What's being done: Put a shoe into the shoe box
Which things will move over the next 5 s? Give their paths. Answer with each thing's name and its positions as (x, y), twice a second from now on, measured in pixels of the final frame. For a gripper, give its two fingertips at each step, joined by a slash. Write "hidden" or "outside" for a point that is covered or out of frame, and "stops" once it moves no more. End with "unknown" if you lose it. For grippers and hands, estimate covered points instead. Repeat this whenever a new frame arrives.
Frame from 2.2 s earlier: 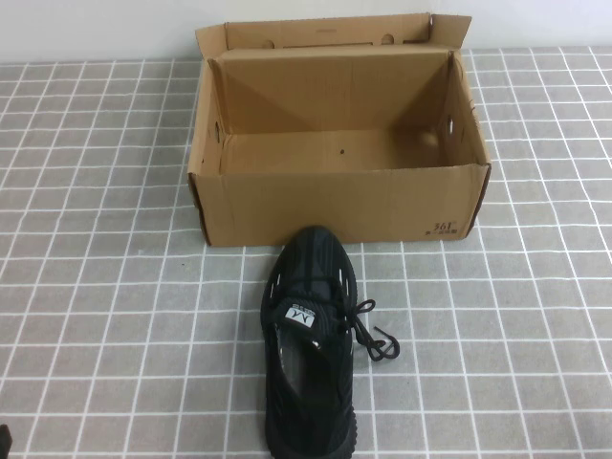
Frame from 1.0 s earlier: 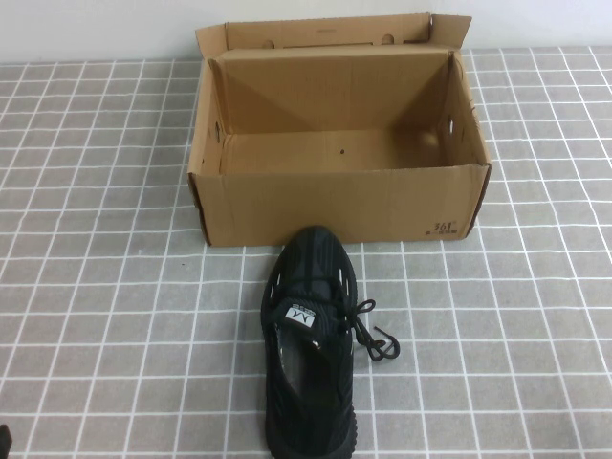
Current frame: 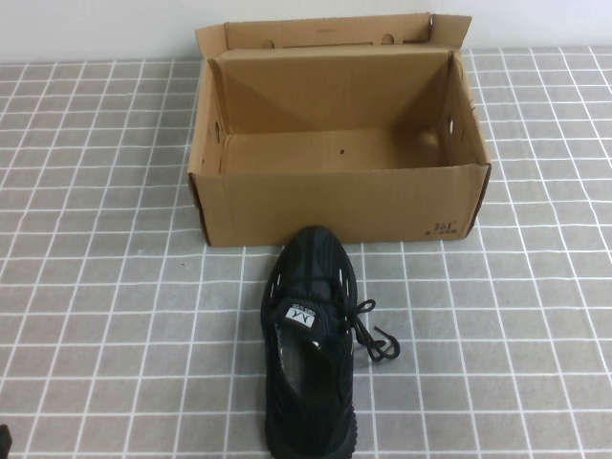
black sneaker: (310, 346) (310, 346) (310, 346) (310, 346) (310, 346) (310, 346) (310, 346) (314, 351) (333, 365) (316, 292) (312, 270)
robot's right gripper: outside (560, 343)/(560, 343) (356, 398)/(356, 397) (291, 366)/(306, 317) (295, 353)/(307, 298) (304, 339)/(317, 288) (306, 333)/(312, 309) (316, 319)/(317, 318) (363, 309)/(364, 307) (379, 201)/(380, 200) (382, 177)/(384, 176)

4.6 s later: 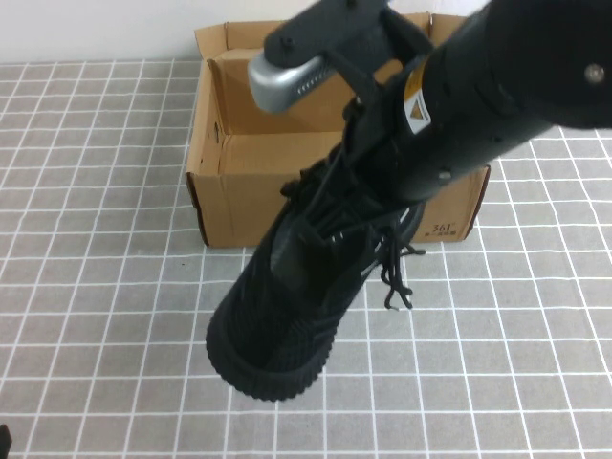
black sneaker: (311, 273) (313, 270) (314, 267) (307, 225) (309, 181) (335, 172) (336, 171) (335, 171) (335, 171) (343, 170) (354, 159)
robot's left gripper: outside outside outside outside (168, 262)/(168, 262) (232, 201)/(234, 204) (256, 133)/(284, 171) (298, 243)/(322, 281) (299, 215)/(336, 266) (323, 200)/(363, 248) (316, 207)/(340, 233)
robot's right gripper: (378, 188)/(379, 187) (385, 180)/(387, 179) (387, 181)/(388, 180) (375, 149)/(376, 148) (387, 91)/(389, 90) (398, 103)/(399, 103) (400, 102)/(401, 102) (400, 102)/(402, 101) (398, 103)/(400, 102) stops

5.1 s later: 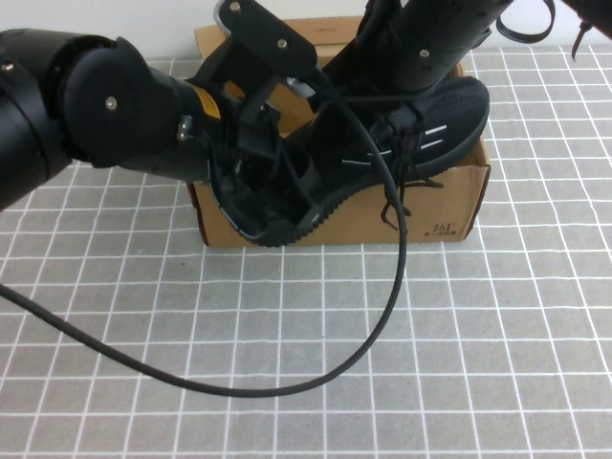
black sneaker: (356, 157) (354, 153) (339, 153) (302, 140) (284, 131) (314, 97) (334, 91) (337, 106) (340, 115) (341, 124) (341, 134)
robot's left gripper: (318, 209)/(338, 231) (329, 219)/(331, 221) (321, 203)/(322, 205) (296, 182)/(296, 185) (291, 166)/(292, 168) (320, 120)/(320, 122) (342, 112)/(342, 114) (356, 128)/(357, 130) (335, 144)/(336, 145) (347, 157)/(347, 159) (342, 164)/(342, 165)
robot's right gripper: (395, 104)/(397, 104) (393, 105)/(395, 105) (377, 102)/(413, 90) outside (560, 33)/(567, 30) outside outside outside outside outside outside

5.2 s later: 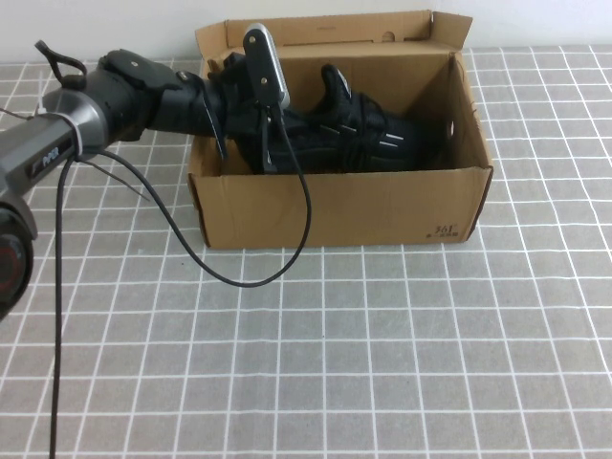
robot's left gripper: (341, 167)/(341, 169) (335, 109)/(347, 142) (346, 91)/(377, 99) (348, 153)/(382, 157) (293, 143)/(326, 155) (266, 130)/(298, 144) (267, 171)/(297, 185) (270, 171)/(299, 186) (276, 140)/(308, 153) (279, 165)/(306, 178) (288, 142)/(314, 151)

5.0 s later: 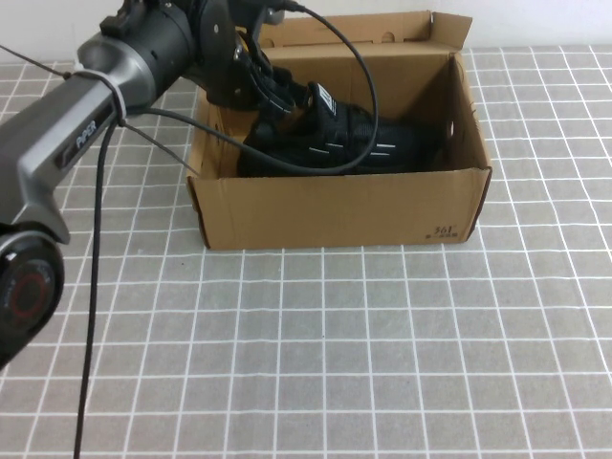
robot's left gripper: (288, 142)/(314, 151) (286, 168)/(311, 178) (281, 166)/(303, 176) (292, 164)/(292, 164) (298, 145)/(298, 145) (277, 152)/(300, 166) (247, 78)/(274, 92) (236, 7)/(236, 7) (72, 69)/(72, 69) (47, 325)/(47, 325) (91, 453)/(91, 453)

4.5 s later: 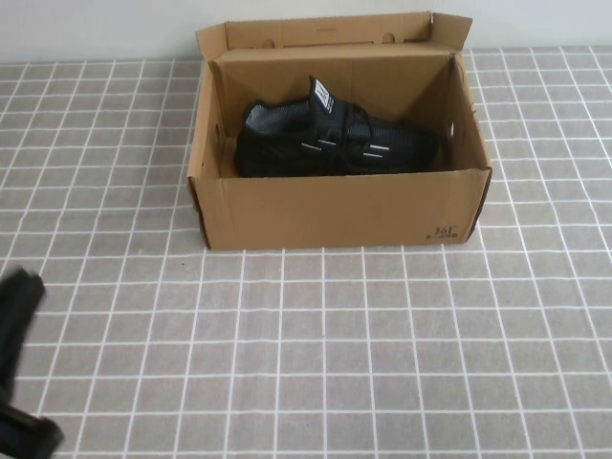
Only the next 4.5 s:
robot's left gripper: (47, 325)/(47, 325) (91, 453)/(91, 453) outside outside outside outside outside outside outside outside

